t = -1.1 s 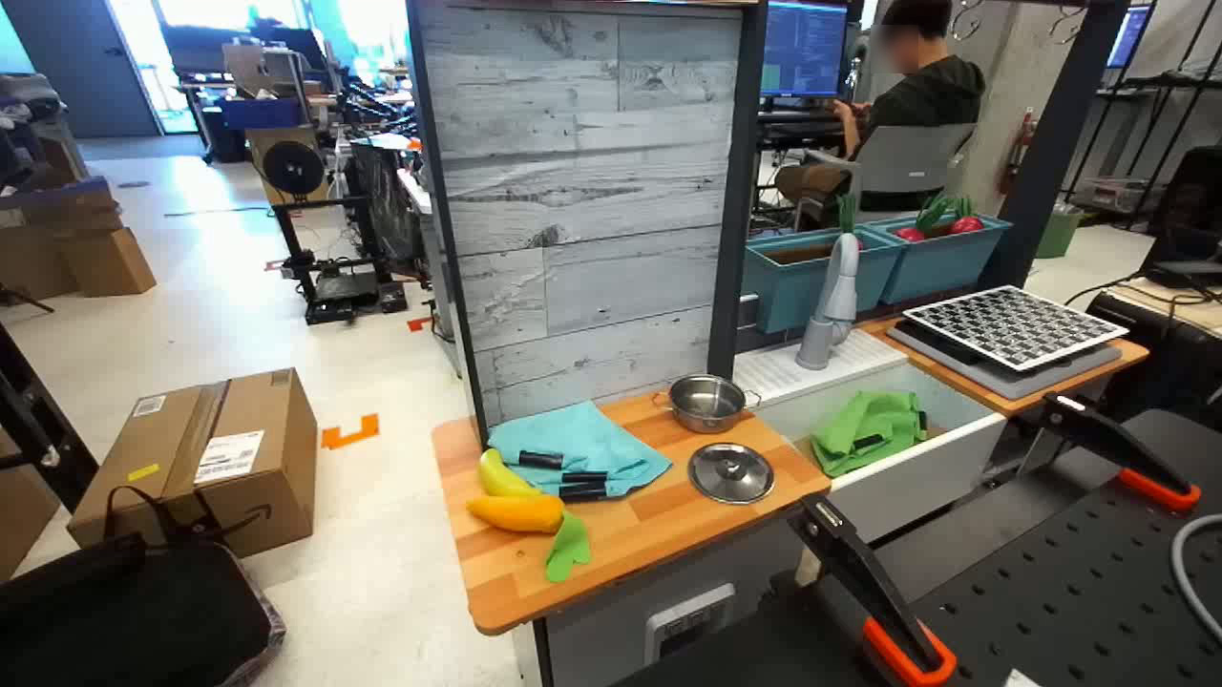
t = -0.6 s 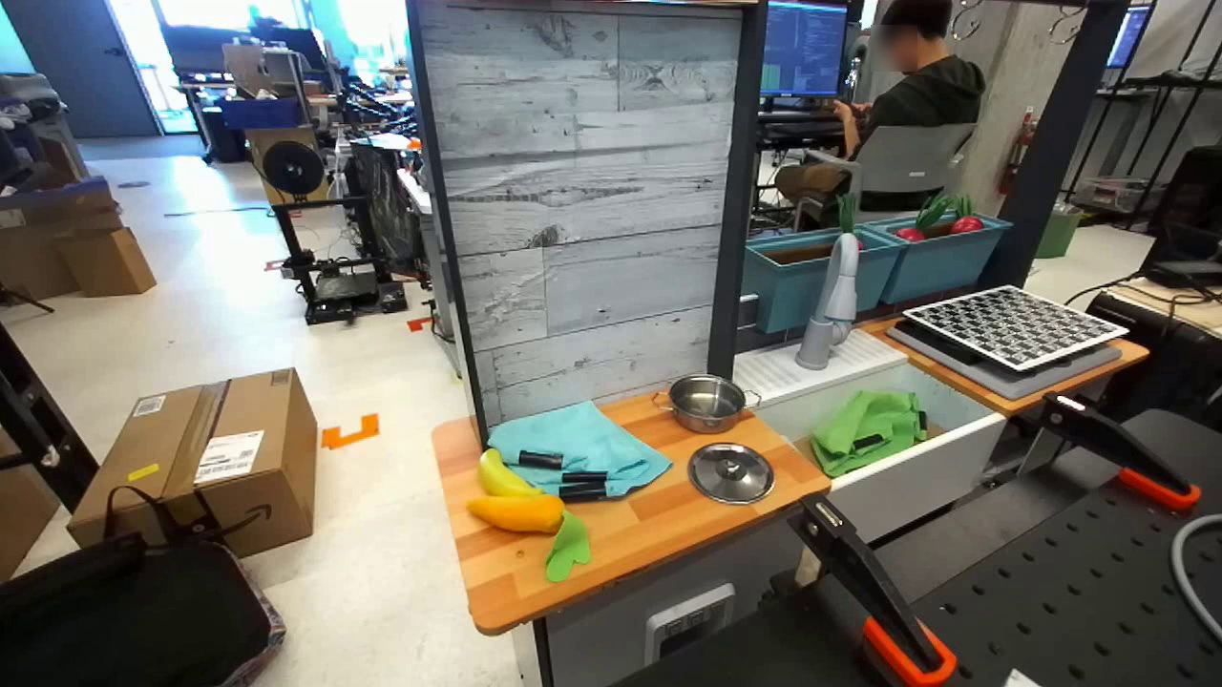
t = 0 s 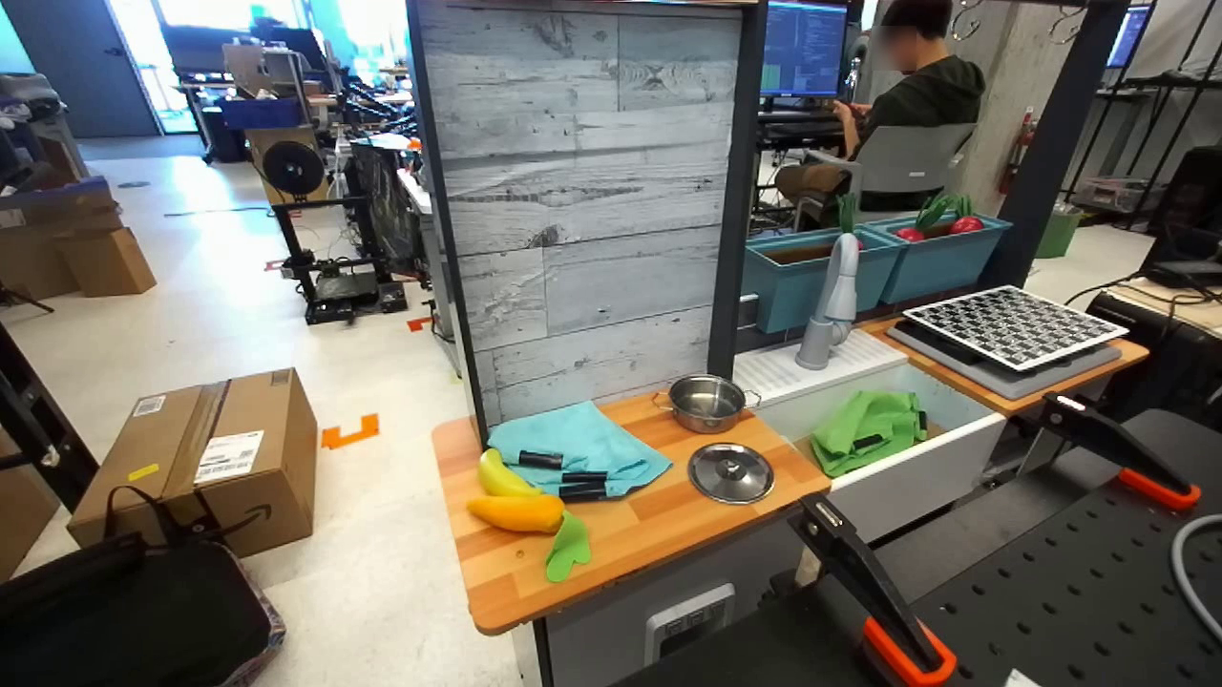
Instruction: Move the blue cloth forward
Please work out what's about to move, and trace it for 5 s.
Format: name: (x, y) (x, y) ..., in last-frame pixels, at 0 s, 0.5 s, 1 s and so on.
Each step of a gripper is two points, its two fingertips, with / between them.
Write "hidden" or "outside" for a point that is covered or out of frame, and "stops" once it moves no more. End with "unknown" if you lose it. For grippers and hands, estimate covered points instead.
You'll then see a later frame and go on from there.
blue cloth: (577, 452) (577, 452) (577, 452) (577, 452) (577, 452) (577, 452) (579, 455) (581, 458) (586, 463) (615, 485) (644, 508)
gripper: outside outside (844, 194)/(727, 173) (733, 303)/(639, 289) (659, 367)/(580, 355) (622, 405)/(547, 396) (619, 440)/(547, 433) (619, 455)/(547, 452) (628, 462)/(556, 467) (655, 485)/(582, 498) (687, 505)/(612, 525)

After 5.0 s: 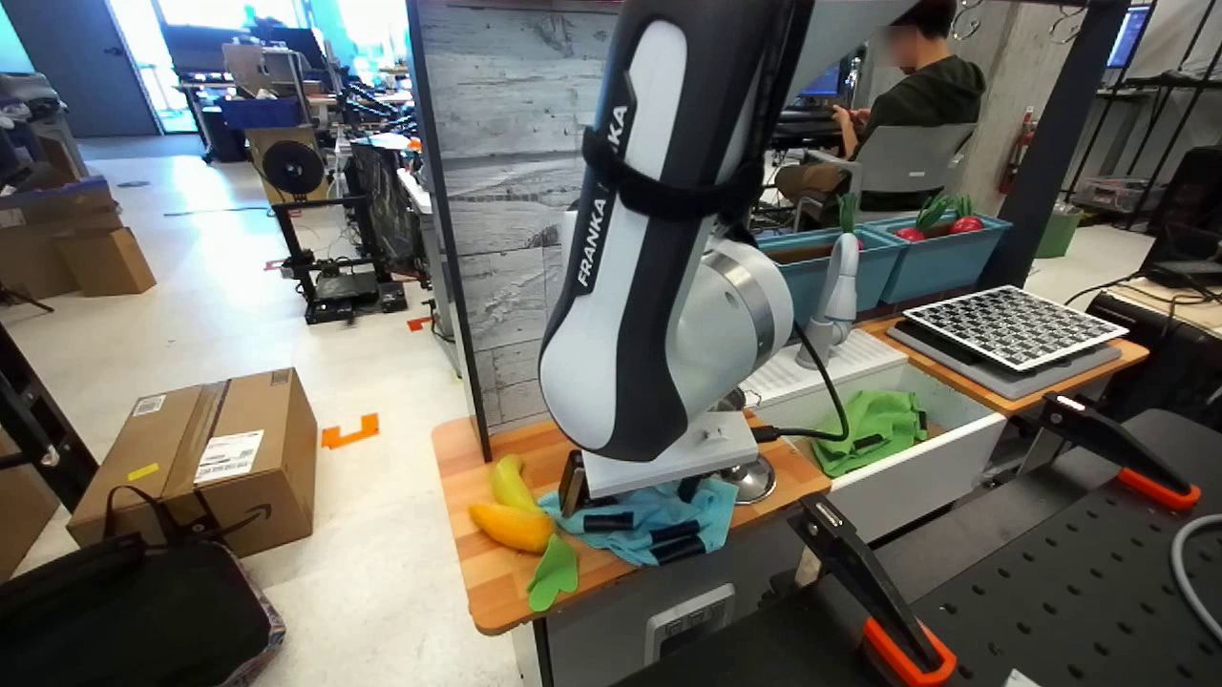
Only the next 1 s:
gripper: (687, 505)/(612, 525) (702, 493)/(625, 515) (692, 427)/(611, 446)

